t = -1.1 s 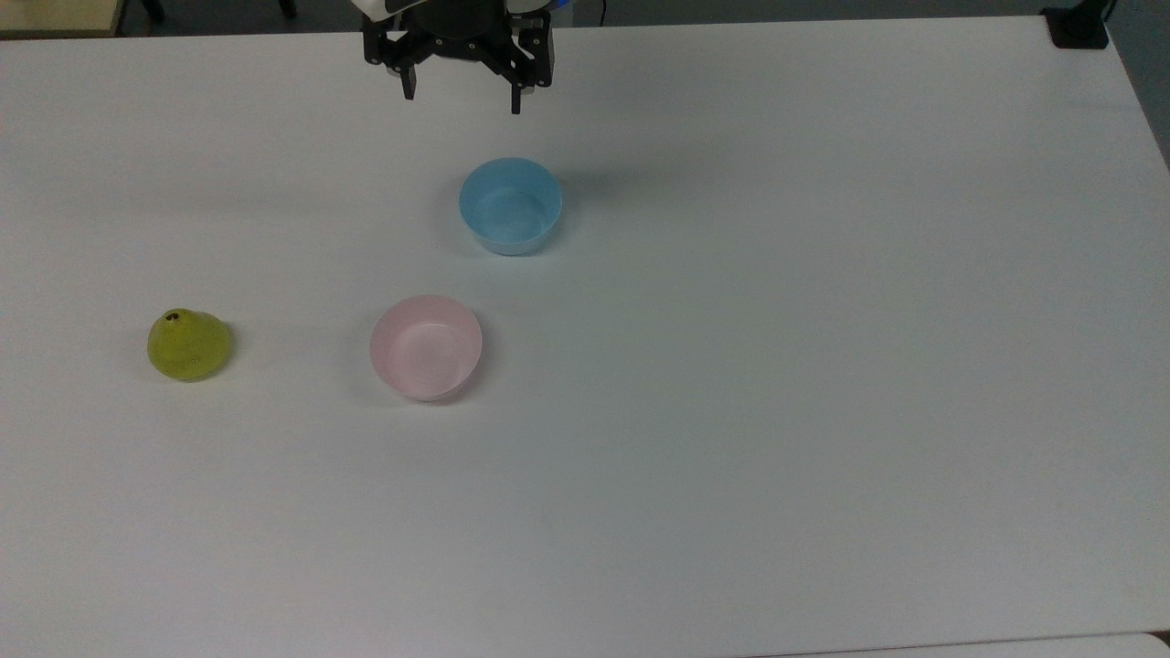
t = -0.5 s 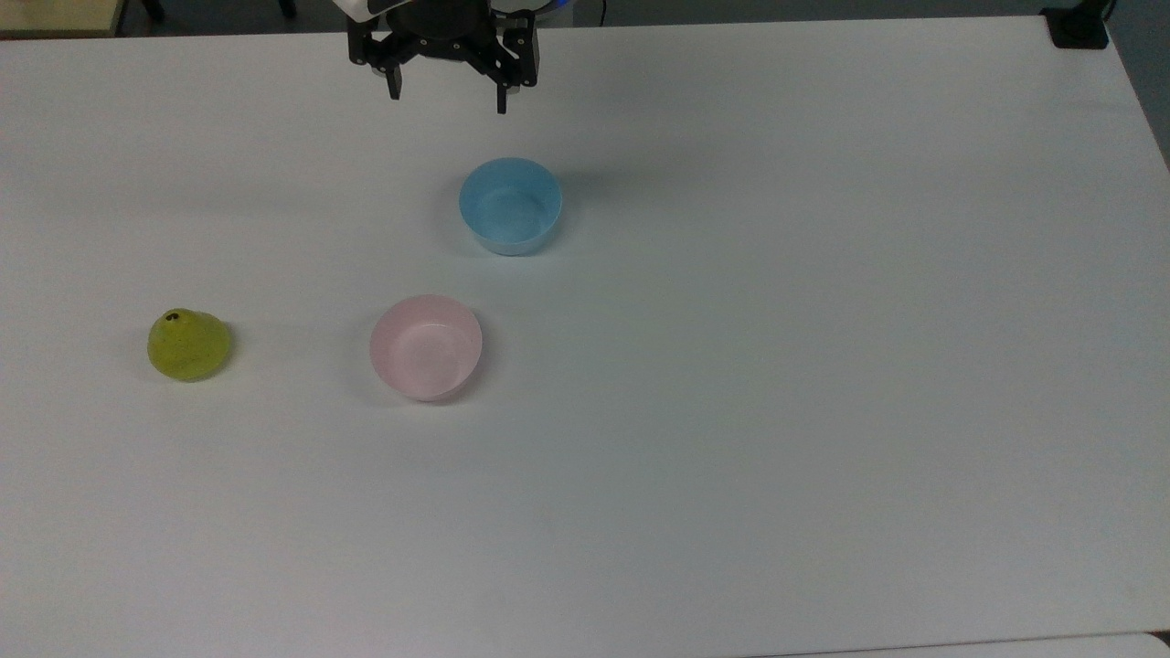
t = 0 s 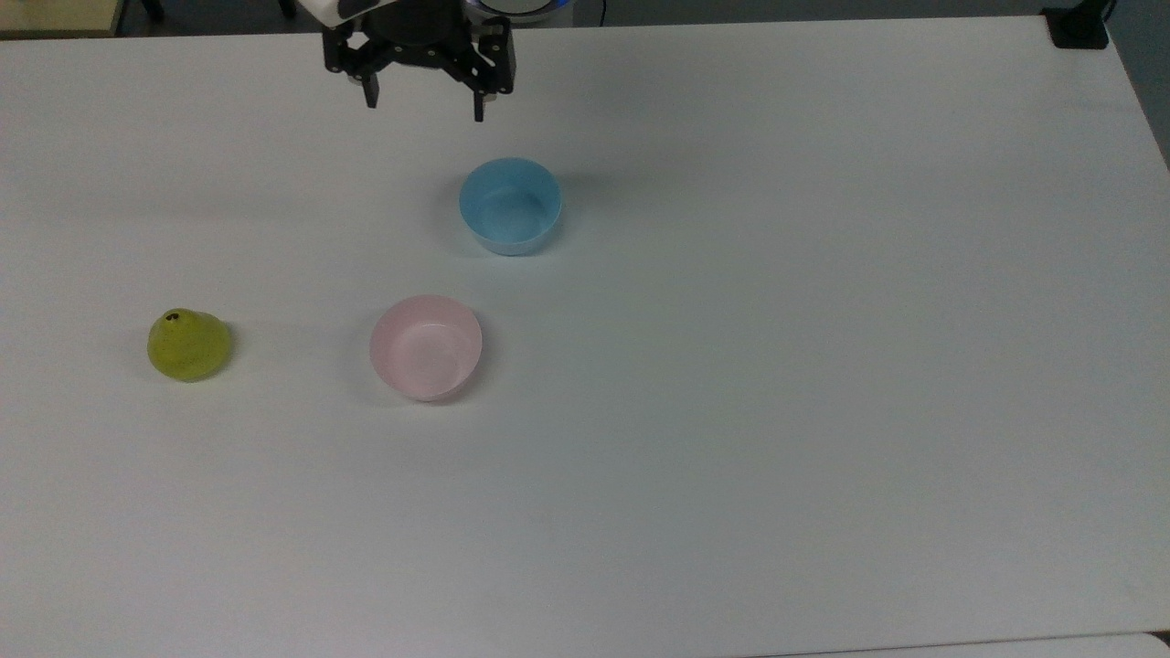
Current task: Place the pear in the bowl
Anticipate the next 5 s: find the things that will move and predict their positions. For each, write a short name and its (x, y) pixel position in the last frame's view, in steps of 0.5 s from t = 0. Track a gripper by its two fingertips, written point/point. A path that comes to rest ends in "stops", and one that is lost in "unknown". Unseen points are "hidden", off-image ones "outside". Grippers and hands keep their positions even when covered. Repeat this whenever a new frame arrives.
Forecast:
green pear: (188, 345) (188, 345) (188, 345) (188, 345) (188, 347) (186, 343) (262, 338) (390, 338) (427, 344) stops
gripper: (375, 102)/(472, 114) (242, 137)/(338, 153) (160, 212)/(247, 235) (165, 302)/(246, 324) (149, 336)/(216, 356) (144, 339)/(206, 357) (228, 316)/(296, 329) (371, 331)/(437, 343) (394, 338)/(459, 349) (400, 348)/(463, 359) (375, 332)/(461, 348)

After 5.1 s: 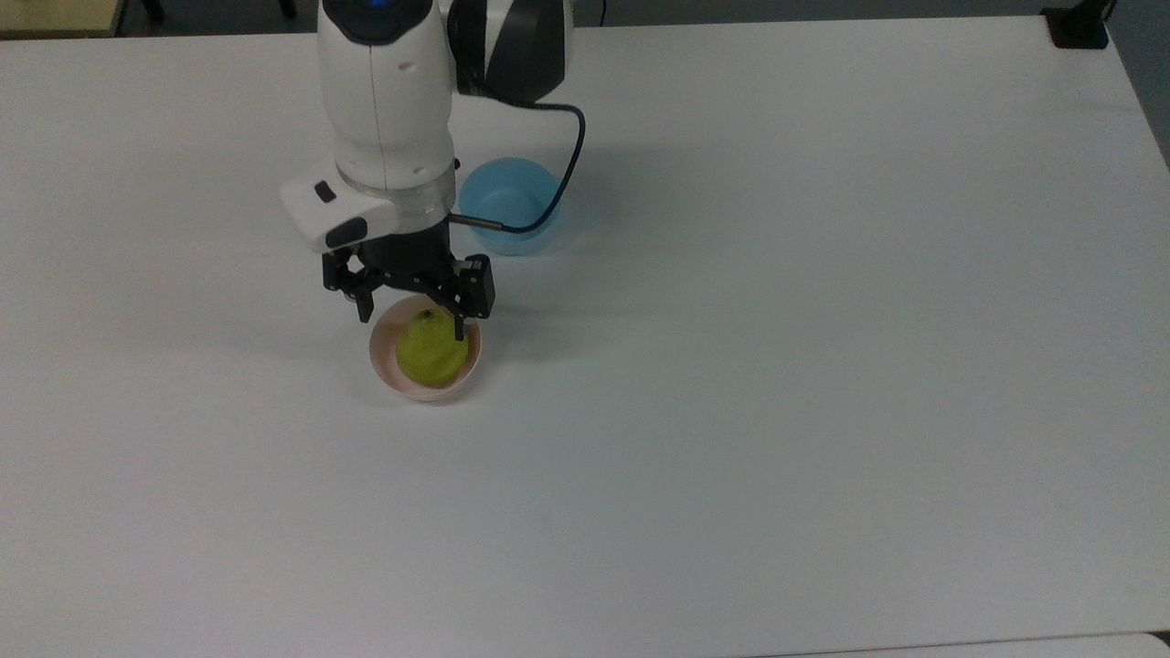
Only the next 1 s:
gripper: (371, 321)/(458, 337) (363, 185)/(460, 205) (414, 44)/(515, 60)

